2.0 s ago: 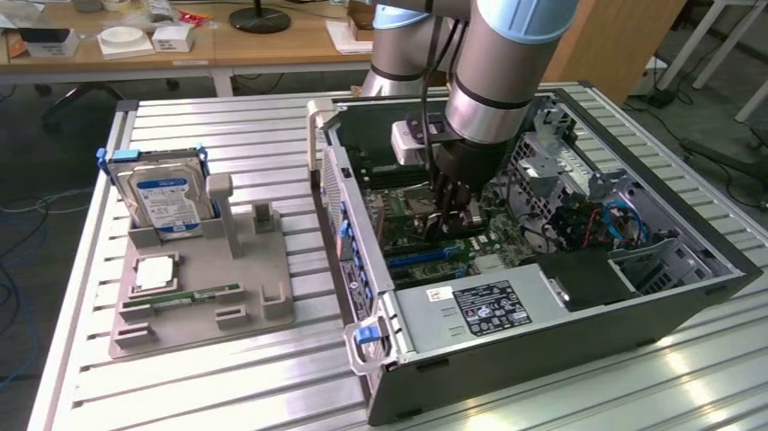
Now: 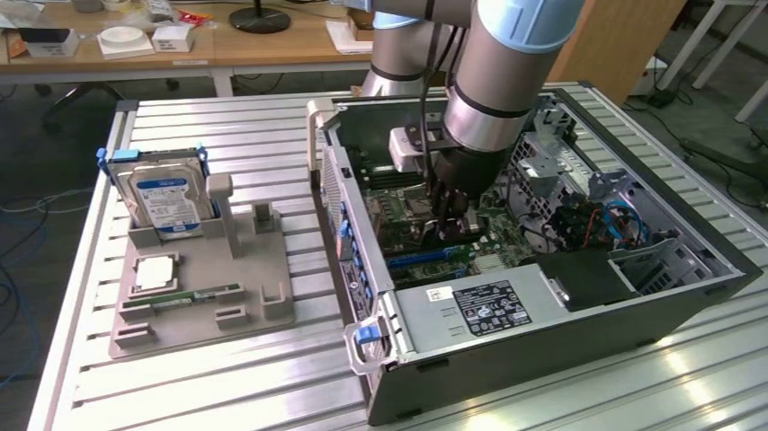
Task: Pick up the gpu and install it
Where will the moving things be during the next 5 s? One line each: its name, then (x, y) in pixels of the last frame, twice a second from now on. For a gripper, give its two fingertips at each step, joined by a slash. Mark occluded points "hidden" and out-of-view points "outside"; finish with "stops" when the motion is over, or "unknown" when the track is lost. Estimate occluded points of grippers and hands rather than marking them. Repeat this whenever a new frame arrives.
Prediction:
gripper: (434, 234)/(438, 244) (433, 236)/(437, 246) (431, 237)/(435, 248) (429, 238)/(433, 249) (428, 239)/(431, 249) (427, 240)/(430, 251) stops

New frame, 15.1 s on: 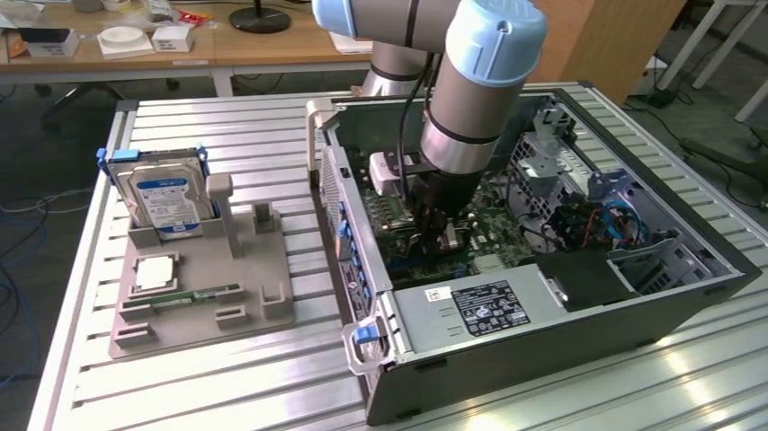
gripper: (417, 247)/(420, 257) (416, 247)/(420, 257) (416, 247)/(420, 258) (416, 248)/(420, 259) (416, 248)/(420, 258) (416, 248)/(420, 258) (416, 244)/(421, 258) (417, 240)/(423, 254) (418, 236)/(424, 250) stops

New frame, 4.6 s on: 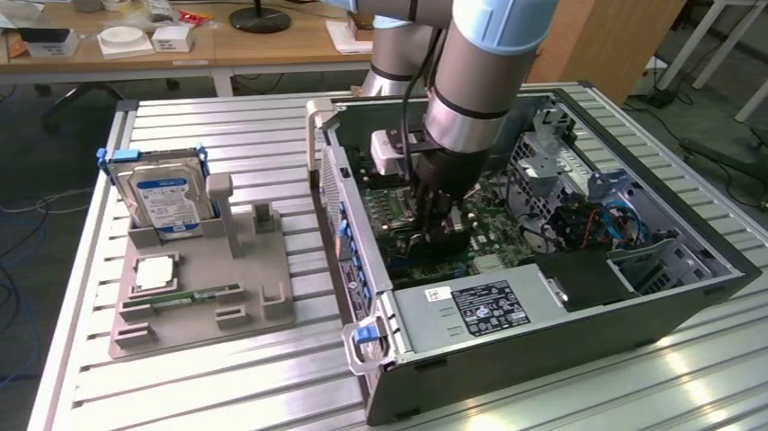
gripper: (419, 232)/(425, 246) (420, 230)/(426, 245) (420, 227)/(426, 242) (421, 229)/(425, 239) (423, 233)/(424, 235) (423, 234)/(423, 234) (423, 234)/(423, 234) (423, 234)/(423, 234) (422, 234)/(422, 234) (413, 234)/(414, 234) (406, 233)/(406, 233)

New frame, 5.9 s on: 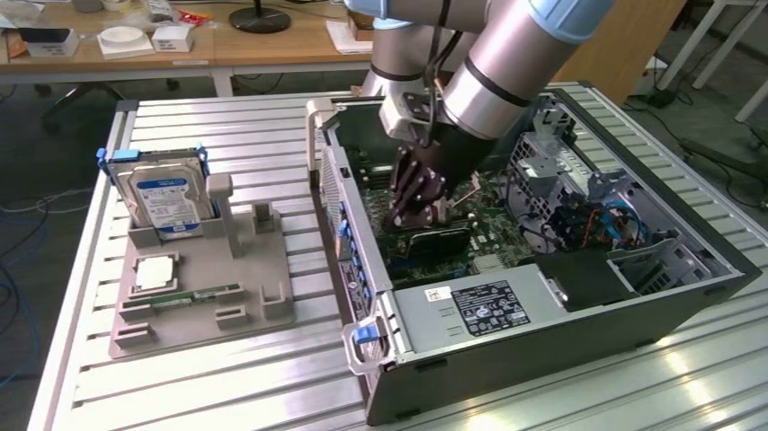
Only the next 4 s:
gripper: (388, 232)/(388, 232) (377, 230)/(377, 230) (374, 229)/(374, 229) (371, 230)/(371, 230) (371, 230)/(371, 230) (379, 227)/(379, 227) stops

